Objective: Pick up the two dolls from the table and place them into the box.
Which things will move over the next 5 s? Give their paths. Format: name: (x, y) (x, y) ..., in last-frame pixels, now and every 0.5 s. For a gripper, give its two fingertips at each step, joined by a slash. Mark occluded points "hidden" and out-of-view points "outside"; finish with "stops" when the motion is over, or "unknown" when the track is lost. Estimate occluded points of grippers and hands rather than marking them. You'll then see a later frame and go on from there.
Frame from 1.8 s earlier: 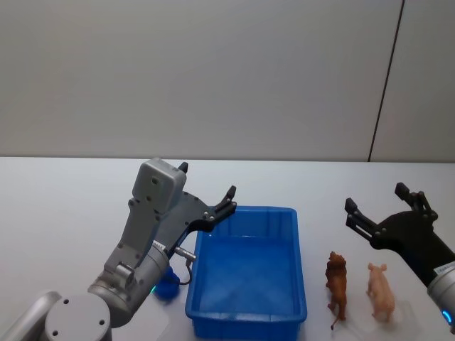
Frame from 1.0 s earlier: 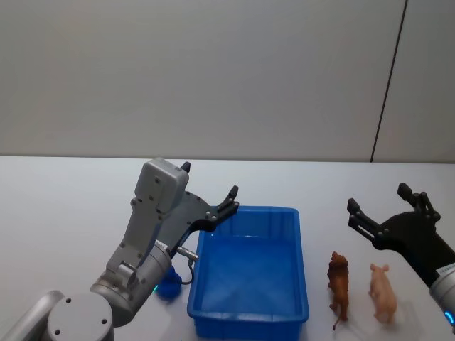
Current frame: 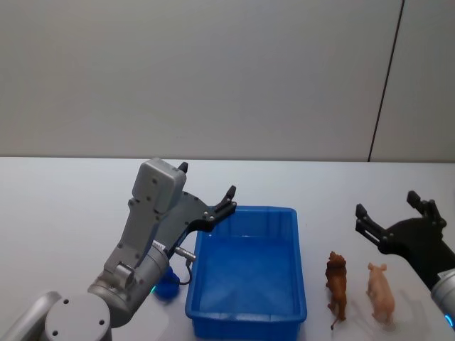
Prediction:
pink toy pig: (380, 292) (380, 292) (380, 292) (380, 292) (380, 292) (381, 278) (381, 261) (357, 239) (306, 227) (264, 270) (251, 301)
right gripper: (359, 205)/(411, 193) (370, 234)/(422, 223) (376, 261)/(428, 253) (371, 282)/(421, 273) (368, 291)/(405, 284) (369, 281)/(399, 275) (371, 267)/(396, 261) (349, 248)/(371, 241) (300, 237)/(320, 228) (257, 241)/(284, 225) (253, 240)/(290, 220)

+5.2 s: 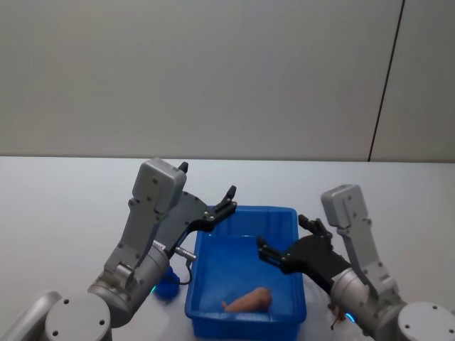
pink toy pig: (250, 301) (250, 301) (250, 301) (250, 301) (250, 301) (250, 301) (250, 301) (250, 301) (250, 301) (243, 297) (241, 297)
brown toy lion: (337, 286) (337, 286) (337, 286) (337, 286) (338, 283) (341, 278) (343, 274) (330, 242) (292, 222) (248, 258) (239, 255)
right gripper: (259, 238)/(301, 217) (298, 241)/(343, 224) (310, 259)/(357, 245) (323, 277)/(371, 265) (330, 285)/(372, 276) (335, 286)/(365, 279) (339, 287)/(358, 283) (326, 257)/(345, 252) (289, 240)/(307, 232) (258, 240)/(287, 226) (275, 241)/(316, 222)

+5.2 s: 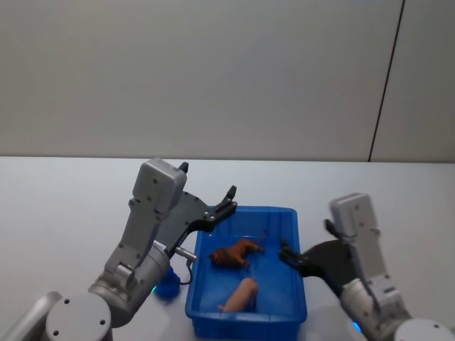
left gripper: (186, 163)/(234, 187) (187, 163)/(235, 187) (177, 169)/(226, 190) (154, 188)/(202, 206) (135, 215)/(182, 230) (132, 232)/(177, 247) (134, 241)/(177, 258) (136, 249)/(177, 269) (142, 252)/(181, 272) (153, 255)/(183, 272) (162, 263)/(179, 272)
right gripper: (282, 241)/(327, 221) (328, 239)/(377, 226) (352, 239)/(404, 228) (358, 239)/(410, 229) (361, 239)/(412, 229) stops

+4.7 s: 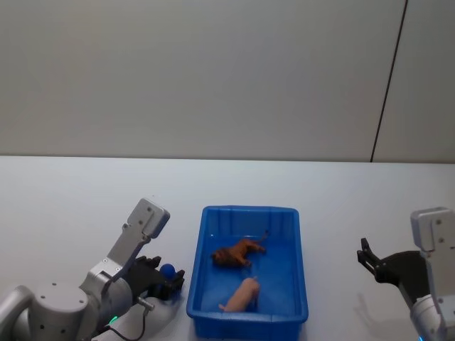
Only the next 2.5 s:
blue pawn-shaped toy: (166, 283) (168, 283) (166, 259) (179, 226) (213, 214) (217, 275)
left gripper: (159, 258)/(183, 271) (164, 266)/(176, 272) (164, 244)/(176, 250) (177, 212)/(187, 220) (210, 198)/(224, 211) (231, 192)/(256, 215)

